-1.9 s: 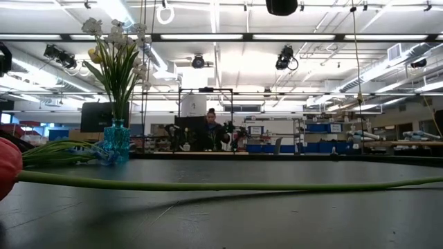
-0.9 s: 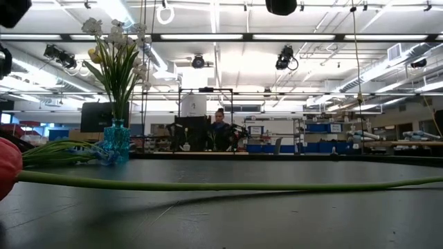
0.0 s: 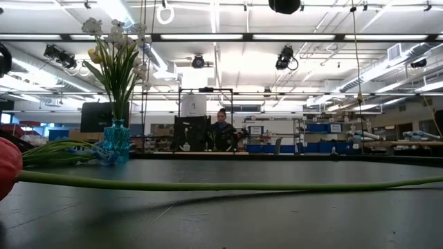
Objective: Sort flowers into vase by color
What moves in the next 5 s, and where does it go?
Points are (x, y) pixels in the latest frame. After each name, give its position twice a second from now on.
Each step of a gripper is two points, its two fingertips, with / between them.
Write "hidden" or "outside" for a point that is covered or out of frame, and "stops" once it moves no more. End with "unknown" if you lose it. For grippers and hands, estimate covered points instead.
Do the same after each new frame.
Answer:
left gripper: outside outside outside outside outside outside outside (37, 137)/(43, 136) (17, 155)/(27, 150) (20, 162)/(40, 152) (29, 167)/(39, 161)
right gripper: outside outside outside outside outside outside outside (219, 0)/(219, 0) (220, 0)/(220, 20) (227, 13)/(229, 39) (230, 17)/(231, 42)

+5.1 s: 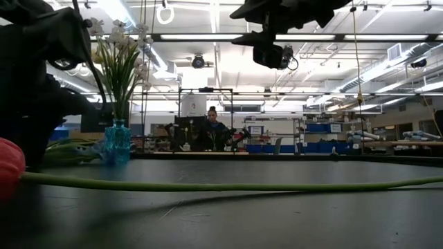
blue flower sprig with green leaves: (62, 153) (90, 127) (132, 32) hidden hidden hidden hidden hidden hidden hidden hidden
left gripper: (30, 168)/(37, 163) (53, 133)/(57, 129) (94, 33)/(97, 35) outside outside outside outside outside outside outside outside
right gripper: (230, 17)/(231, 42) (232, 5)/(232, 33) (221, 8)/(226, 35) (219, 2)/(225, 30) (220, 0)/(226, 23) (220, 0)/(225, 22) (219, 0)/(225, 19) (217, 0)/(223, 16) (212, 0)/(217, 13) (201, 56)/(207, 44) (200, 137)/(206, 120)

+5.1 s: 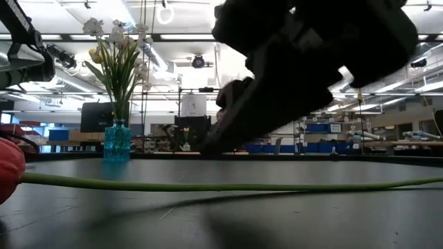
red tulip with long green stem: (207, 185) (205, 188) (177, 101) (181, 5) (225, 2) hidden hidden hidden hidden hidden hidden
right gripper: (202, 151)/(207, 138) (170, 192)/(166, 176) (163, 111)/(163, 102) (168, 3)/(170, 6) outside outside outside outside outside outside (132, 4)/(134, 6)

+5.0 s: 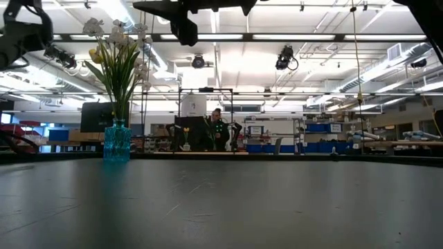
right gripper: (132, 4)/(134, 6) (134, 9)/(136, 11) (135, 12)/(137, 14) (136, 13)/(138, 15) (135, 10)/(137, 12) (134, 11)/(137, 12) (135, 11)/(137, 12) (130, 4)/(132, 6) (125, 0)/(127, 0) stops

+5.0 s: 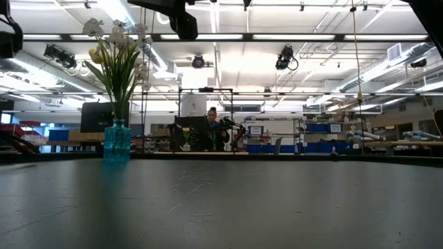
left gripper: outside outside outside outside (89, 3)/(90, 7) (94, 12)/(94, 16) (110, 36)/(110, 41) (114, 53)/(114, 57) (110, 56)/(110, 61) (109, 58)/(109, 62) (110, 52)/(110, 56)
right gripper: (125, 0)/(128, 1) outside outside outside outside outside outside (306, 1)/(307, 2) (309, 5)/(309, 9) (318, 16)/(317, 20) (329, 29)/(328, 34)

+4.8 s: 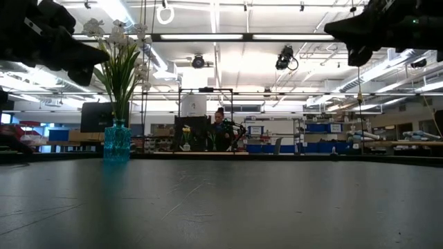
left gripper: (109, 54)/(109, 58) (112, 49)/(112, 53) (113, 52)/(113, 56) (117, 65)/(117, 69) stops
right gripper: (325, 26)/(324, 30) (334, 35)/(333, 39) (344, 40)/(343, 44) (339, 57)/(338, 61) (338, 61)/(337, 66) (337, 66)/(336, 70) stops

